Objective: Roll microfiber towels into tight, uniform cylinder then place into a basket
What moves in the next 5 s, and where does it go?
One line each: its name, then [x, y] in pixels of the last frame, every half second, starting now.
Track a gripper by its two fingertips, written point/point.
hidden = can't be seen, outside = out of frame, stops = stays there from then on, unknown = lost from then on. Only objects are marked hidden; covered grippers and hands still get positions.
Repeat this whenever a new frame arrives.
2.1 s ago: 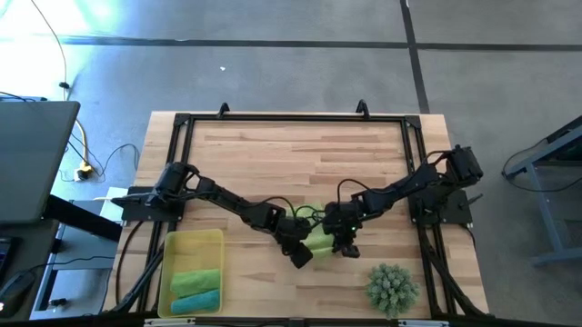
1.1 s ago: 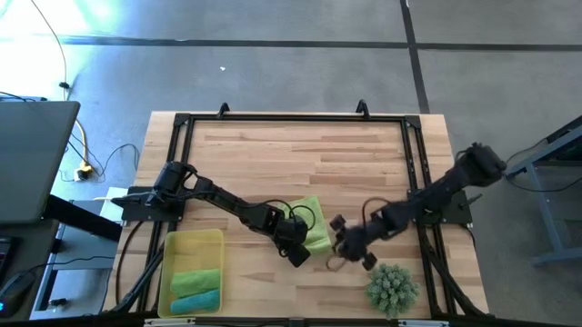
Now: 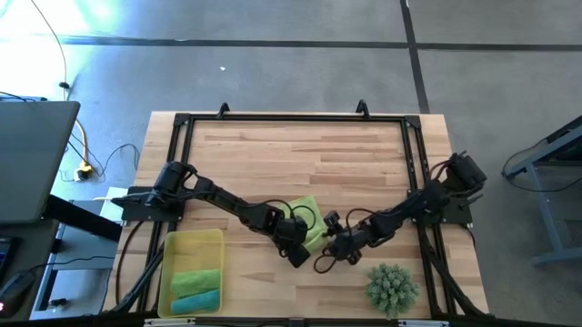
light green microfiber towel: [306, 225] [306, 225] [304, 225] [304, 224] [304, 223] [307, 232] [311, 241] [309, 237] stops
robot's left gripper: [296, 252]/[296, 253] [296, 251]/[298, 253] [296, 253]/[295, 259] [298, 251]/[296, 262] [296, 241]/[295, 252] [298, 263]/[298, 264] [302, 270]/[302, 271] [294, 261]/[294, 262] stops
robot's right gripper: [327, 242]/[323, 235] [327, 241]/[327, 240] [328, 244]/[328, 244] [327, 243]/[327, 243] [327, 244]/[326, 244] [331, 255]/[331, 255] [334, 259]/[334, 259] [331, 252]/[329, 247] [334, 253]/[330, 247] [327, 259]/[323, 253] [324, 260]/[320, 255]

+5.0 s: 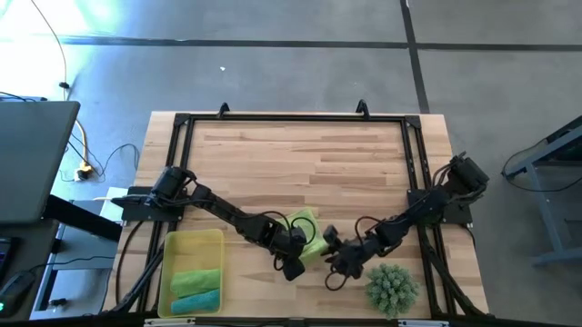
light green microfiber towel: [307, 237] [307, 237] [306, 239] [306, 241] [308, 248] [307, 242] [308, 243] [308, 244] [309, 252] [305, 254] [305, 254]
robot's left gripper: [296, 257]/[296, 258] [296, 257]/[296, 258] [298, 262]/[299, 263] [296, 264]/[297, 269] [304, 269]/[303, 275] [305, 259]/[304, 272] [302, 254]/[302, 265] [301, 272]/[302, 273] [302, 281]/[302, 282] [293, 274]/[293, 275] [290, 272]/[291, 272]
robot's right gripper: [324, 260]/[320, 255] [325, 254]/[319, 244] [326, 251]/[323, 245] [327, 253]/[327, 252] [330, 257]/[330, 257] [327, 253]/[327, 252] [325, 251]/[325, 251] [326, 252]/[326, 252] [330, 261]/[330, 260] [333, 263]/[331, 260] [337, 274]/[330, 268]

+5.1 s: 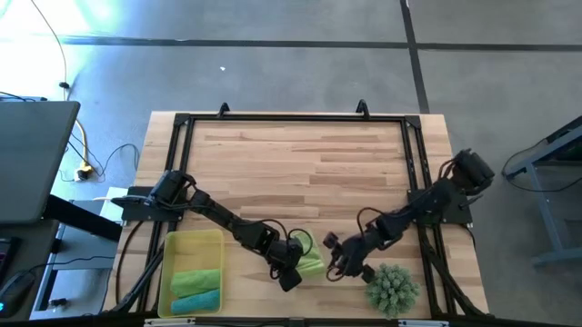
robot's left gripper: [291, 271]/[291, 272] [291, 271]/[291, 271] [291, 270]/[292, 271] [292, 270]/[292, 271] [293, 271]/[293, 271] [293, 271]/[294, 271] [294, 271]/[294, 272] [290, 263]/[292, 267] [287, 252]/[287, 257] [300, 285]/[299, 292] [299, 270]/[296, 281]
robot's right gripper: [335, 274]/[328, 268] [327, 277]/[321, 272] [321, 271]/[316, 265] [325, 279]/[320, 273] [321, 278]/[316, 271] [318, 270]/[313, 264] [318, 264]/[313, 254] [318, 258]/[317, 258] [327, 273]/[327, 272] [332, 276]/[332, 275] [319, 261]/[319, 261]

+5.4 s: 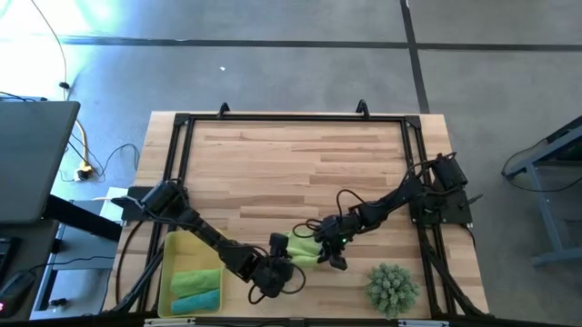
robot's left gripper: [292, 257]/[290, 266] [289, 262]/[289, 267] [288, 272]/[288, 273] [290, 267]/[290, 267] [292, 266]/[292, 267] [299, 265]/[300, 267] [293, 259]/[292, 265] [295, 257]/[295, 262] [299, 264]/[299, 276] [300, 252]/[300, 263] [294, 253]/[296, 260]
robot's right gripper: [318, 260]/[318, 260] [318, 263]/[317, 261] [321, 255]/[320, 251] [326, 265]/[324, 261] [323, 263]/[318, 255] [323, 256]/[321, 252] [325, 258]/[325, 258] [328, 264]/[328, 264] [324, 256]/[324, 255] [322, 253]/[322, 253] [326, 250]/[323, 244]

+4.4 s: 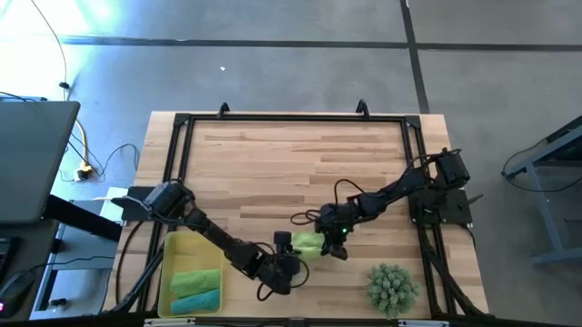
robot's left gripper: [300, 253]/[300, 264] [294, 253]/[296, 261] [295, 253]/[298, 259] [301, 256]/[304, 262] [302, 257]/[305, 263] [302, 256]/[304, 261] [302, 255]/[305, 261] [302, 255]/[304, 261] [289, 251]/[290, 258] [272, 252]/[272, 259] [306, 256]/[307, 264]
robot's right gripper: [322, 253]/[322, 253] [325, 254]/[323, 248] [331, 252]/[327, 245] [326, 251]/[322, 243] [327, 247]/[324, 238] [333, 252]/[329, 242] [329, 252]/[325, 243] [326, 248]/[323, 239] [326, 248]/[326, 247] stops

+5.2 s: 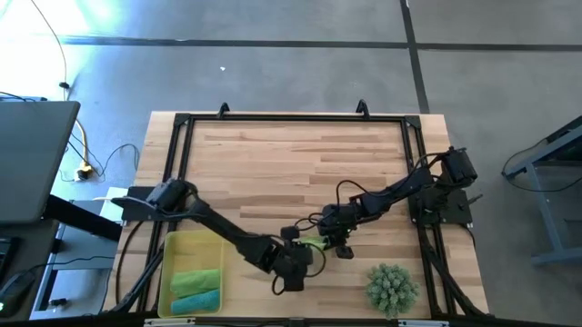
light green microfiber towel: [307, 246] [308, 246] [308, 245] [308, 245] [307, 245] [307, 246] [306, 246] [306, 247] [296, 247] [252, 244] [207, 241]
robot's left gripper: [308, 253]/[308, 261] [307, 248]/[308, 255] [302, 252]/[304, 259] [303, 250]/[305, 257] [302, 247]/[305, 254] [298, 254]/[299, 262] [308, 237]/[310, 249] [305, 240]/[306, 248] [300, 246]/[300, 247] [269, 242]/[269, 243] [210, 239]/[210, 240]
robot's right gripper: [325, 248]/[324, 247] [325, 249]/[324, 246] [332, 244]/[327, 235] [327, 250]/[323, 243] [324, 244]/[321, 236] [322, 242]/[322, 240] [323, 243]/[322, 240] [324, 243]/[323, 240] [335, 239]/[332, 231] [349, 225]/[346, 216] [348, 216]/[345, 207]

